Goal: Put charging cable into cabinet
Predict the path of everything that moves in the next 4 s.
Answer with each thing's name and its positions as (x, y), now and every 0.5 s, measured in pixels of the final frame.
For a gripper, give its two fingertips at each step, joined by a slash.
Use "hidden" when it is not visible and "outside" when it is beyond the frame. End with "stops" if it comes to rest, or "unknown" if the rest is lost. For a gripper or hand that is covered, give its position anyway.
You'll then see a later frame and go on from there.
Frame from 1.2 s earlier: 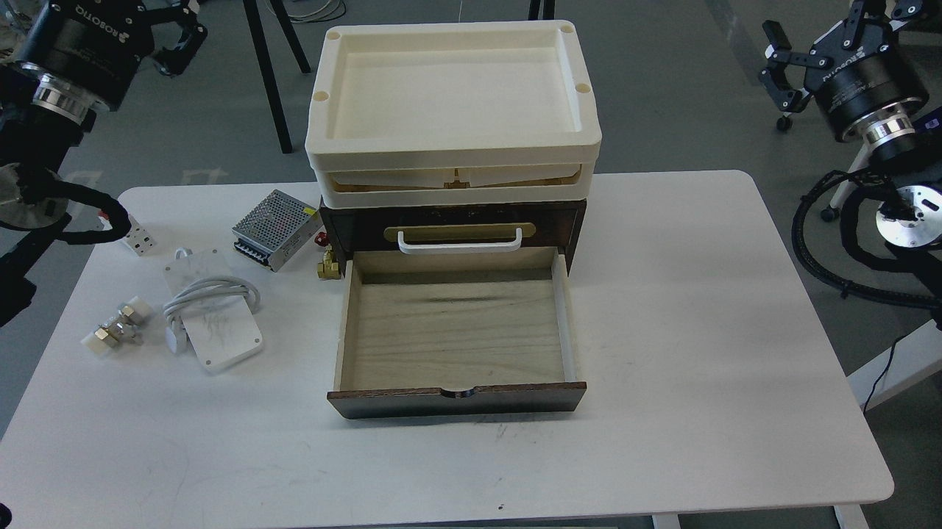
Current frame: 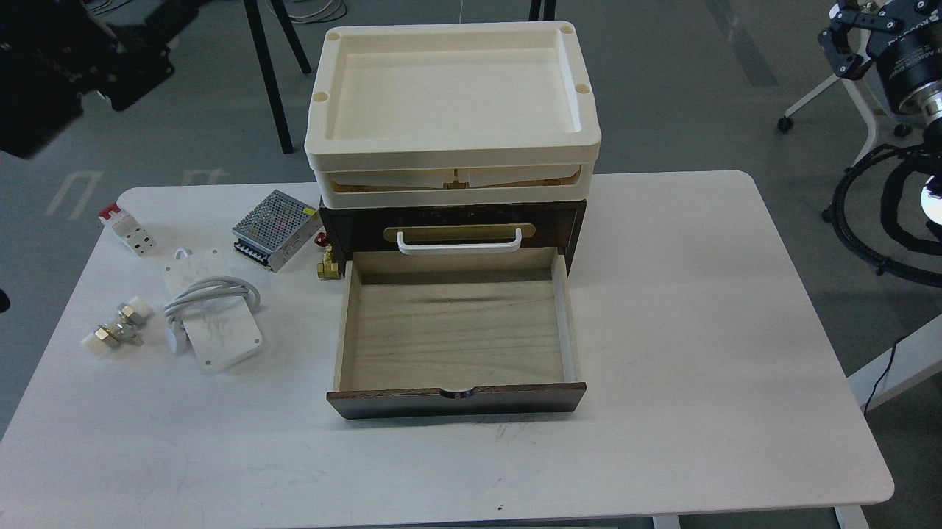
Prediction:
white power strip with coiled cable: (212, 309) (212, 309) (212, 309) (211, 306) (253, 298) (348, 299) (436, 302) (433, 315) (437, 339)
robot's left gripper: outside (211, 287)/(162, 259) (212, 296)/(171, 267) (191, 286)/(191, 286) (186, 248)/(186, 248) (332, 301)/(332, 301) (405, 287)/(405, 287) (412, 294)/(397, 292) (363, 210)/(341, 218)
robot's right gripper: outside outside/(858, 58) outside/(860, 58) outside/(857, 67) outside/(869, 64) outside/(877, 66) outside/(879, 66) outside/(879, 66) outside/(884, 44)

